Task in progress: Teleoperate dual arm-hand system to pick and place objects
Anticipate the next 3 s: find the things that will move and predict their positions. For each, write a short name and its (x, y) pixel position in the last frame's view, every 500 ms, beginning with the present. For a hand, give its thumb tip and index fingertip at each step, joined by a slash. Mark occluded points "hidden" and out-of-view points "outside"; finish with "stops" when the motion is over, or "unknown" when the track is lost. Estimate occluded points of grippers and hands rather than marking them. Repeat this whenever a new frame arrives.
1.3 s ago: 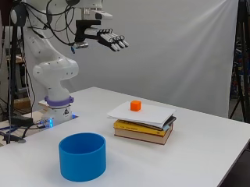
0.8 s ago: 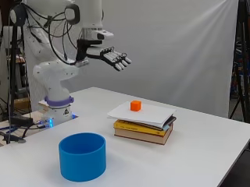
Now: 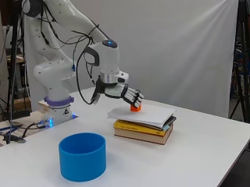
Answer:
orange cube: (136, 106) (137, 81) (121, 70) (92, 110) (93, 123) (96, 132) (91, 149)
five-fingered robot hand: (132, 104)/(143, 99) (132, 80)/(143, 77) (116, 68)/(126, 66) (90, 106)/(98, 108) (92, 119)/(99, 121) (98, 122)/(102, 126) (100, 123)/(97, 134)

